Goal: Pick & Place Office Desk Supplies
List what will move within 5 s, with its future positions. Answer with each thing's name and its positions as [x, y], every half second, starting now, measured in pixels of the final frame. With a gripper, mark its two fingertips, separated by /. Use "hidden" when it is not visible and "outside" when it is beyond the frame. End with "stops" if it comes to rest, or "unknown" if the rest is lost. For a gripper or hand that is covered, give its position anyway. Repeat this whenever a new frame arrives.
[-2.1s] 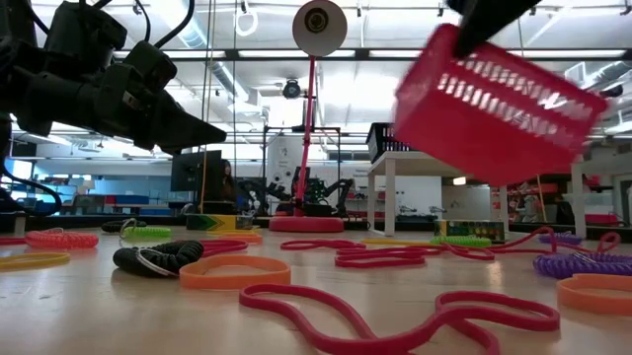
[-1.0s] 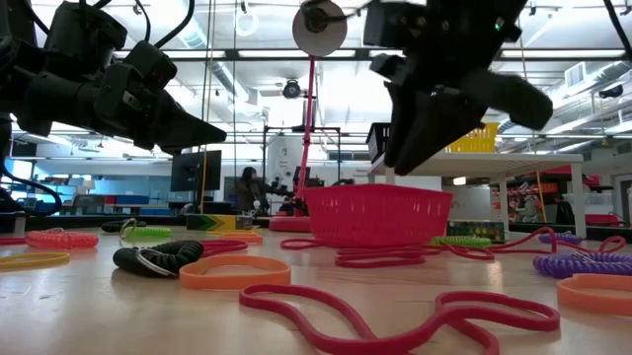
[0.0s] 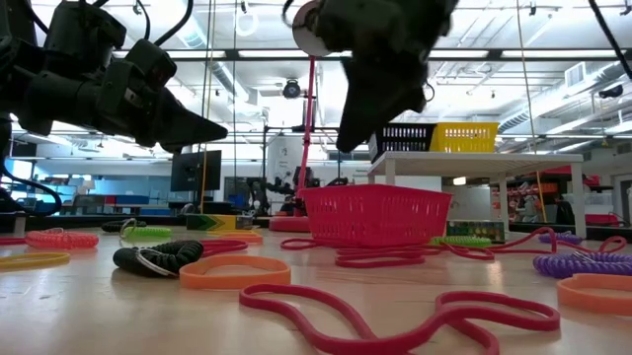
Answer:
red plastic basket: [376, 215] [376, 215] [374, 209] [357, 177] [447, 32] [494, 46] [540, 89] [546, 120] [535, 119] [531, 114] [526, 122]
robot's right gripper: [340, 149]/[341, 150] [330, 164]/[341, 166] [336, 212]/[341, 211] [360, 159]/[360, 159] [466, 26]/[465, 25] [508, 46]/[508, 45] [555, 87]/[555, 87] [564, 118]/[564, 118] [549, 117]/[549, 117] [542, 112]/[542, 111] [535, 119]/[535, 119]

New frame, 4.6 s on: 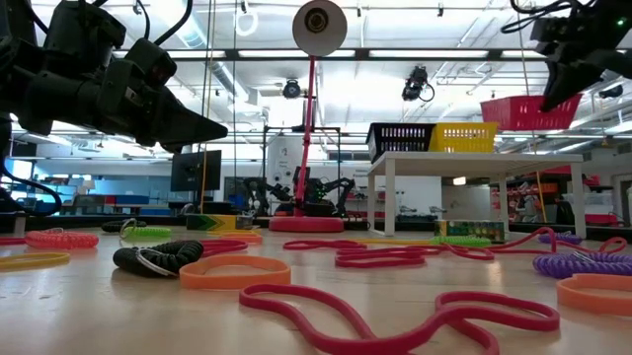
red plastic basket: [530, 112] [524, 124] [531, 136] [531, 136] [529, 138] stops
robot's right gripper: [543, 112]/[543, 112] [537, 124]/[537, 124] [536, 133]/[535, 132] [535, 132]/[533, 132] [531, 128]/[528, 127] [520, 106]/[521, 105] [568, 119]/[569, 119] [559, 137]/[559, 137] [546, 135]/[546, 135] [541, 133]/[541, 133] [535, 112]/[535, 112]

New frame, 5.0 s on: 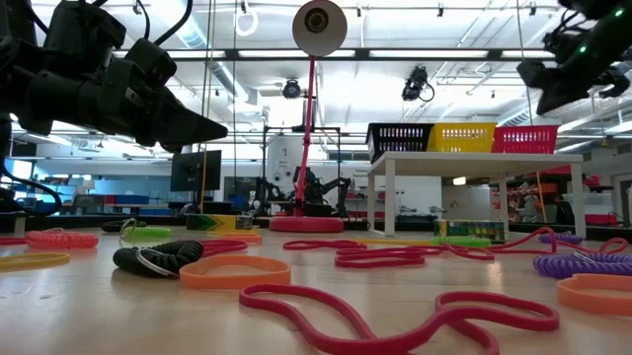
robot's left gripper: [226, 132]/[225, 132] [228, 121]/[228, 121] [227, 125]/[227, 125] [227, 125]/[227, 125] [227, 125]/[227, 124] [227, 125]/[227, 124] [233, 111]/[233, 110] [260, 116]/[260, 116] [246, 142]/[246, 141] [210, 186]/[201, 185] [248, 201]/[243, 205]
robot's right gripper: [535, 112]/[535, 112] [504, 113]/[505, 113] [491, 117]/[491, 117] [500, 147]/[500, 147] [506, 135]/[506, 135] [513, 132]/[513, 132] [498, 95]/[498, 95] [443, 44]/[443, 44] [440, 68]/[440, 68] [439, 122]/[439, 122] [439, 132]/[439, 132]

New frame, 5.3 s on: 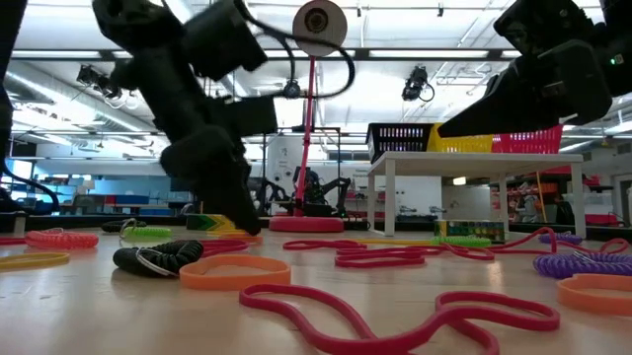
orange silicone wristband: [240, 239] [239, 239] [310, 169] [311, 164] [311, 159] [320, 156] [391, 78] [445, 50] [458, 69] [453, 92] [450, 120]
robot's left gripper: [255, 232]/[253, 235] [239, 237]/[239, 237] [308, 143]/[308, 143] [311, 133]/[311, 133] [311, 132]/[311, 132] [308, 136]/[306, 132] [275, 122]/[267, 116] [250, 149]/[248, 146] stops
robot's right gripper: [439, 132]/[439, 132] [440, 133]/[439, 133] [420, 156]/[420, 156] [354, 166]/[360, 157] [314, 148]/[322, 145] [325, 146]/[326, 146] [386, 54]/[387, 54] [458, 24]/[458, 24] [466, 56]/[466, 56] [456, 76]/[456, 76] [437, 116]/[437, 116]

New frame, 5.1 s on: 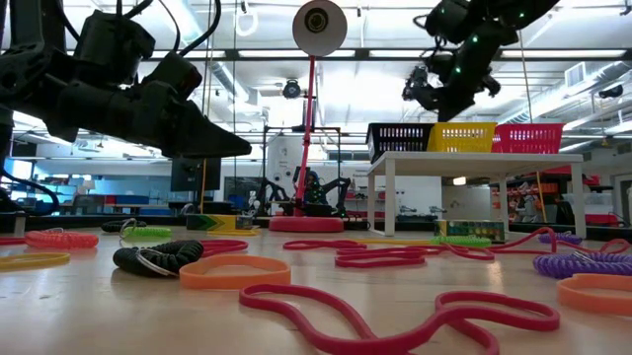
robot's left gripper: [250, 150]/[248, 147] [250, 151]/[248, 148] [248, 157]/[247, 156] [247, 157]/[247, 157] [247, 158]/[247, 158] [246, 160]/[246, 160] stops
robot's right gripper: [440, 124]/[440, 124] [441, 136]/[443, 136] [438, 122]/[451, 121] [446, 129]/[448, 129] [444, 135]/[454, 137] [446, 133]/[464, 140] [447, 121]/[470, 130] [437, 114]/[465, 129] [454, 104]/[472, 111] [463, 108]/[463, 108] [535, 142]/[533, 144]

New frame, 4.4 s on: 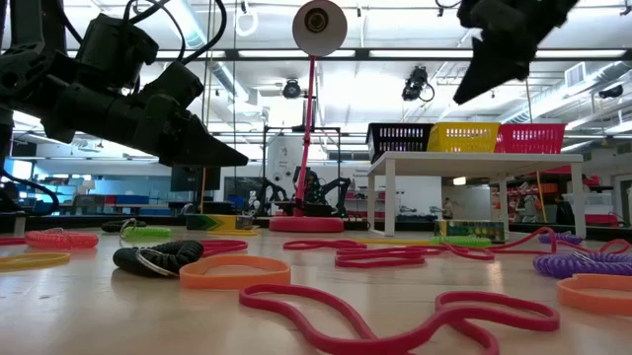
purple coil keychain: [587, 265] [587, 265] [587, 265] [586, 266] [577, 250] [539, 169] [501, 88] [489, 121] hidden hidden hidden
robot's left gripper: [246, 161]/[246, 161] [246, 162]/[246, 162] [245, 163]/[245, 163] [245, 164]/[245, 163] [245, 164]/[245, 164] [245, 165]/[245, 164] [245, 165]/[245, 165] [244, 166]/[244, 166] [242, 170]/[242, 170] [255, 158]/[255, 158] [236, 148]/[235, 148]
robot's right gripper: [456, 103]/[457, 104] [522, 129]/[521, 130] [561, 190]/[528, 195] [569, 271]/[528, 260] [523, 238]/[519, 237] [468, 73]/[468, 73] [502, 78]/[503, 78] [502, 127]/[502, 126] [505, 134]/[515, 125] [490, 86]/[491, 86] [430, 70]/[430, 70]

